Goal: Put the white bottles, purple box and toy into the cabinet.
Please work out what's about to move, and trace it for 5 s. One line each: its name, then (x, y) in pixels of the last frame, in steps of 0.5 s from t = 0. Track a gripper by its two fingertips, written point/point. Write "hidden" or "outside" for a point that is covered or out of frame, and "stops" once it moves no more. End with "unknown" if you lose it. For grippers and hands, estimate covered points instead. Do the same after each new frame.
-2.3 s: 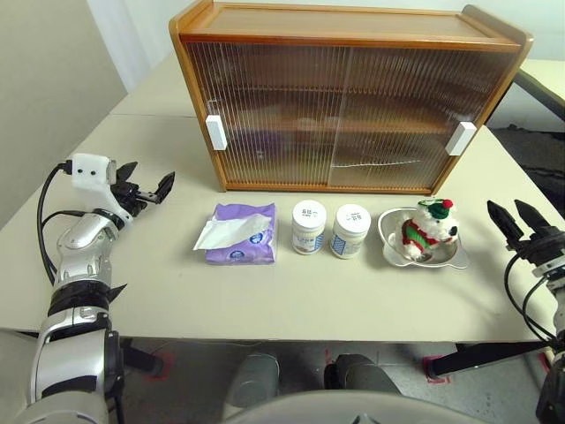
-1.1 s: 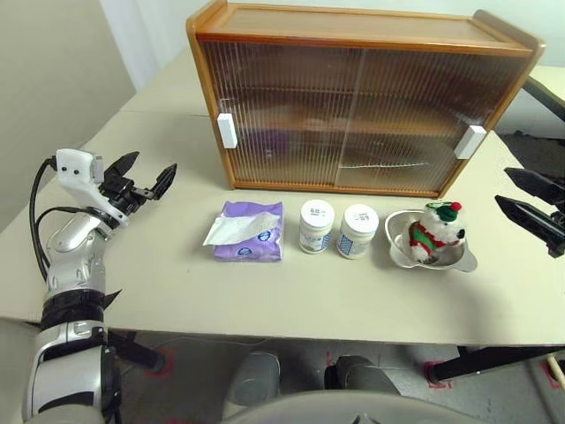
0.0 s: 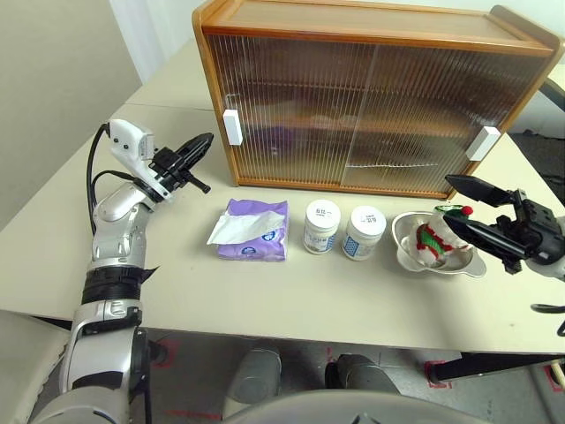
ribbed glass sliding door: (290, 111) (298, 112) (308, 113) (318, 114) (332, 114) (346, 115) (368, 115) (373, 115) (365, 115) (368, 115) (383, 115)
purple tissue pack: (253, 231) (253, 231) (253, 231) (253, 231) (251, 231) (247, 232) (245, 233) (242, 235) (236, 239) (239, 238) (242, 238)
white bottle: (321, 227) (321, 227) (321, 226) (321, 226) (317, 225) (314, 225) (312, 225) stops
white bottle: (363, 233) (363, 233) (363, 232) (362, 231) (358, 230) (355, 229) (353, 229) (350, 228) (344, 228) (347, 229) (349, 229)
left gripper: (211, 132)/(214, 135) (223, 131)/(226, 134) (237, 129)/(240, 132) (250, 127)/(253, 129) (264, 128)/(266, 131) (279, 128)/(280, 132) (302, 128)/(304, 132) (319, 135)/(320, 139) (305, 137)/(307, 141) (301, 132)/(302, 136) (315, 129)/(317, 133)
right gripper: (443, 216)/(445, 177) (441, 222)/(443, 181) (440, 224)/(442, 183) (436, 221)/(440, 178) (432, 218)/(438, 177) (429, 220)/(437, 178) (426, 222)/(436, 180) (425, 224)/(436, 185) (430, 222)/(442, 182) (428, 222)/(438, 181) (427, 226)/(437, 185)

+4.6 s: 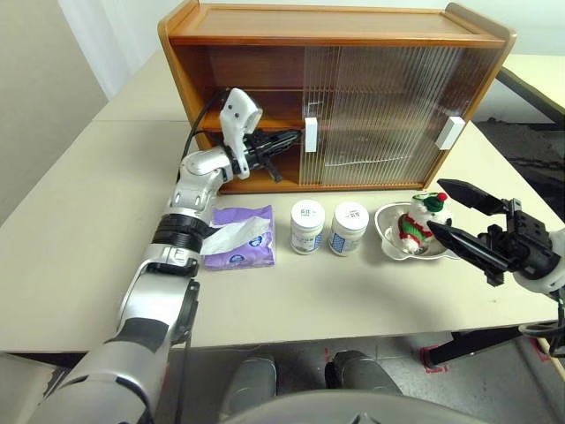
ribbed glass sliding door: (369, 115) (387, 115) (388, 115) (390, 115) (390, 115) (393, 117) (395, 117) (403, 119) (405, 119) stops
purple tissue pack: (240, 238) (242, 238) (242, 238) (243, 238) (243, 239) (245, 240) (246, 219) (258, 168) (278, 145) (282, 102) (293, 89)
white bottle: (307, 227) (308, 227) (308, 228) (310, 228) (309, 229) (312, 230) (313, 230) (318, 229) stops
white bottle: (348, 229) (350, 229) (350, 229) (351, 230) (351, 231) (353, 232) (354, 232) (359, 233) stops
left gripper: (300, 131)/(302, 134) (319, 129)/(320, 132) (266, 132)/(280, 155) (234, 164)/(246, 185) (233, 205)/(237, 216) (235, 229)/(233, 235) (230, 208)/(231, 214) (239, 160)/(240, 165) (259, 135)/(260, 140) (260, 95)/(262, 101) (271, 82)/(274, 87)
right gripper: (427, 222)/(437, 181) (427, 227)/(437, 186) (422, 224)/(431, 184) (419, 223)/(427, 182) (416, 227)/(423, 186) (414, 229)/(421, 187) (414, 226)/(421, 185) (411, 224)/(416, 183) (407, 225)/(412, 184) stops

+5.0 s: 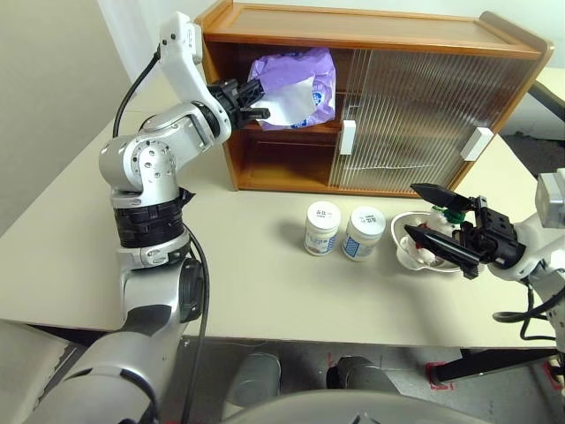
purple tissue pack: (293, 89) (290, 83) (289, 83) (284, 88) (285, 89) (284, 89) (282, 89) (277, 87) (272, 84) stops
left gripper: (271, 82)/(274, 87) (269, 75)/(271, 79) (268, 72)/(273, 76) (264, 70)/(275, 73) (257, 82)/(263, 85) (260, 95)/(263, 97) (268, 107)/(272, 109) (271, 104)/(275, 106) (274, 101)/(279, 103) (278, 106)/(283, 110) (284, 138)/(291, 158)

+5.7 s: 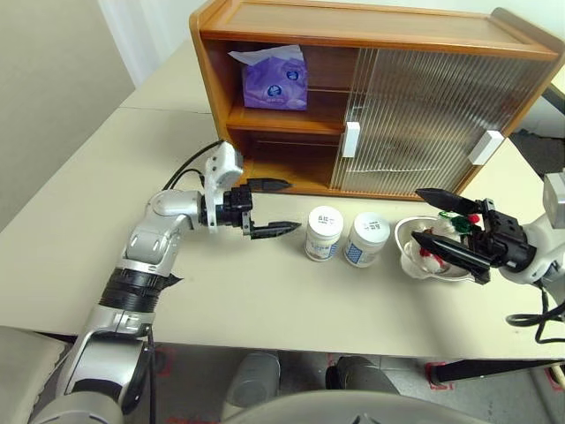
ribbed glass sliding door: (412, 121) (408, 120) (404, 120) (401, 119) (398, 119) (404, 119) stops
purple tissue pack: (275, 82) (269, 82) (265, 82) (261, 82) (258, 82) (264, 81) stops
white bottle: (323, 234) (321, 235) (318, 235) (315, 235) (303, 222) (281, 177) (281, 161) (284, 157) stops
left gripper: (292, 185)/(302, 224) (305, 206)/(310, 245) (315, 218)/(321, 256) (320, 227)/(326, 261) (307, 217)/(317, 245) (278, 176)/(300, 195) (272, 162)/(296, 175) (274, 159)/(299, 170) (275, 160)/(300, 170) (271, 160)/(300, 171) (266, 160)/(300, 173)
right gripper: (411, 233)/(415, 191) (412, 239)/(416, 194) (414, 243)/(418, 197) (416, 248)/(419, 201) (418, 245)/(419, 198) (414, 240)/(415, 194) (410, 239)/(413, 194) stops

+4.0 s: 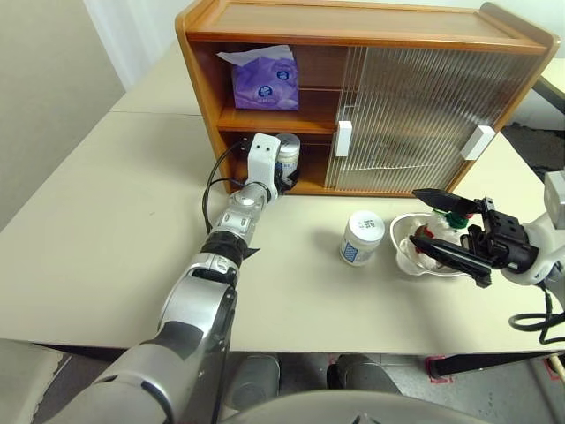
white bottle: (286, 156) (285, 156) (285, 156) (284, 156) (283, 156) (282, 155) (281, 156) (281, 156) (292, 155) (301, 155) (310, 154)
left gripper: (275, 160)/(300, 170) (271, 160)/(300, 171) (266, 160)/(300, 173) (259, 162)/(293, 173) (259, 162)/(276, 168) (260, 160)/(265, 162) (263, 156)/(267, 157) (264, 154)/(269, 156) (274, 152)/(278, 154) (284, 153)/(288, 155) (292, 155)/(297, 157)

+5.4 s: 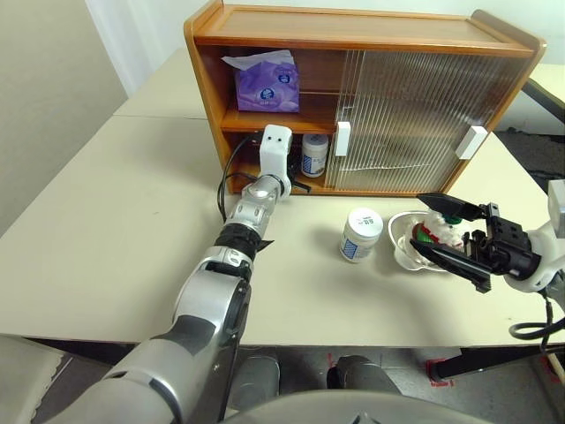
white bottle: (361, 236) (356, 236) (360, 236) (360, 236) (358, 236) (357, 235) (358, 237) (349, 226) (298, 186) (288, 173) (284, 163)
left gripper: (296, 155)/(300, 156) (282, 176)/(285, 178) (298, 199)/(304, 225) (315, 217)/(321, 253) (332, 224)/(339, 260) (350, 230)/(357, 267) (357, 231)/(365, 261) (349, 222)/(357, 250) (292, 183)/(311, 204) (279, 172)/(301, 188) (274, 165)/(297, 177)
right gripper: (410, 240)/(417, 196) (409, 238)/(414, 193) (409, 245)/(413, 200) (410, 251)/(415, 207) (411, 252)/(416, 206) (411, 252)/(417, 206) (411, 252)/(417, 206) (410, 251)/(416, 206) (405, 247)/(410, 203) stops

